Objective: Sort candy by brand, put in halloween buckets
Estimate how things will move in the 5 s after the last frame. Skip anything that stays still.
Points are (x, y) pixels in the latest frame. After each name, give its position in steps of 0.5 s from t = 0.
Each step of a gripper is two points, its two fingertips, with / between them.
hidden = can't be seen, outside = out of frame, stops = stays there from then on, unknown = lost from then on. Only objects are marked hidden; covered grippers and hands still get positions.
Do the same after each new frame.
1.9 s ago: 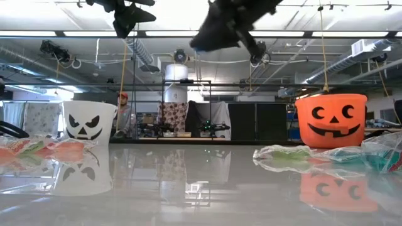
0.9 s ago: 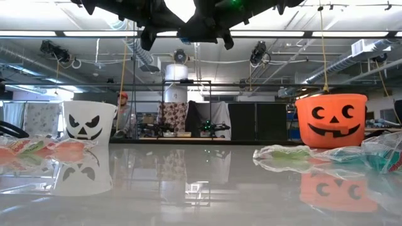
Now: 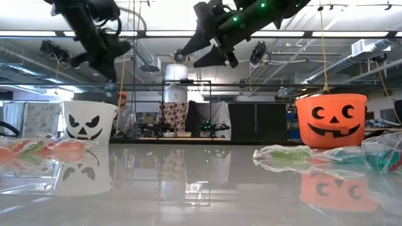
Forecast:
small blue wrapped candy: hidden hidden hidden hidden hidden hidden hidden hidden (198, 60) (185, 48) (174, 43)
teal candy in clear wrapper: (341, 155) (341, 155) (341, 155) (341, 155) (341, 155) (341, 155) (338, 154) (325, 149) (280, 155) (271, 156) (271, 156)
green candy in clear wrapper: (285, 153) (285, 153) (285, 153) (285, 153) (285, 153) (285, 153) (285, 153) (281, 153) (276, 152) stops
robot's left gripper: (116, 81)/(116, 81) (103, 102)/(104, 102) (96, 113)/(103, 113) (122, 76)/(128, 73) (135, 48)/(137, 40) (139, 47)/(137, 36) (137, 49)/(134, 37) (140, 46)/(138, 35) (151, 21)/(148, 8) (158, 20)/(157, 11) (177, 22)/(176, 14)
robot's right gripper: (182, 55)/(194, 66) (187, 64)/(198, 75) (192, 71)/(201, 81) (194, 77)/(201, 88) (264, 106)/(274, 115) outside outside (384, 158)/(383, 158) (201, 65)/(201, 66) (169, 32)/(169, 33) (166, 28)/(166, 28)

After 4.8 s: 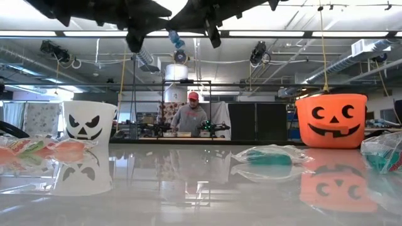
small blue wrapped candy: (176, 39) (172, 48) (169, 57) (129, 74) (104, 92) hidden hidden hidden hidden hidden hidden
robot's left gripper: (172, 23)/(172, 14) (176, 21)/(176, 20) (171, 41)/(171, 40) (134, 61)/(134, 61) (110, 79)/(110, 79) (107, 102)/(107, 102) (97, 118)/(99, 118) (96, 96)/(100, 95) (111, 52)/(114, 46) (114, 45)/(114, 37) (122, 47)/(124, 39)
robot's right gripper: (166, 28)/(166, 29) (166, 29)/(167, 29) (170, 38)/(176, 48) (180, 58)/(190, 70) (182, 61)/(191, 73) (187, 67)/(195, 78) (205, 95)/(213, 103) (223, 101)/(233, 110) (372, 97)/(374, 100) outside outside

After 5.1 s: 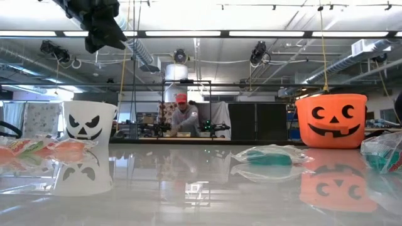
small green wrapped candy: hidden hidden (321, 89) (225, 39) (167, 8) hidden hidden hidden hidden hidden hidden
robot's left gripper: (125, 48)/(126, 41) (131, 55)/(132, 49) (132, 50)/(133, 44) (133, 34)/(132, 26) outside outside outside outside outside outside outside
robot's right gripper: outside outside (339, 97)/(339, 97) (186, 18)/(186, 18) outside outside outside outside outside outside (135, 27)/(141, 45)

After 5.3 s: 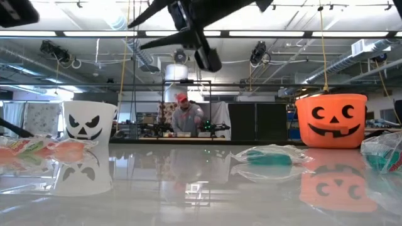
robot's right gripper: (131, 32)/(142, 51) (163, 48)/(180, 69) (228, 29)/(242, 63) (309, 90)/(314, 109) (344, 106)/(340, 118) outside outside outside outside outside outside

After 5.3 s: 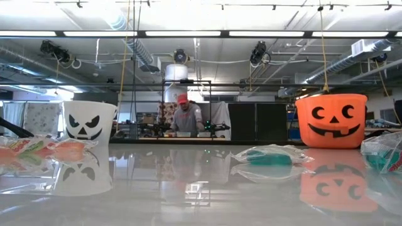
teal Jolly Rancher candy: (384, 154) (384, 154) (384, 154) (384, 154) (385, 155) (380, 154) (374, 153) stops
robot's right gripper: outside outside (241, 63)/(249, 74) (338, 78)/(334, 88) outside outside (245, 17)/(245, 19) outside outside outside outside

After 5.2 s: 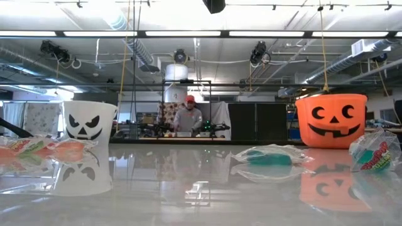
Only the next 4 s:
teal Jolly Rancher candy: (374, 153) (374, 153) (374, 153) (374, 153) (377, 153) (394, 156) hidden hidden (225, 47)
robot's right gripper: outside outside (184, 32)/(194, 51) (287, 96)/(293, 106) (347, 116)/(344, 120) (401, 149)/(356, 137) outside outside (361, 138)/(358, 139)

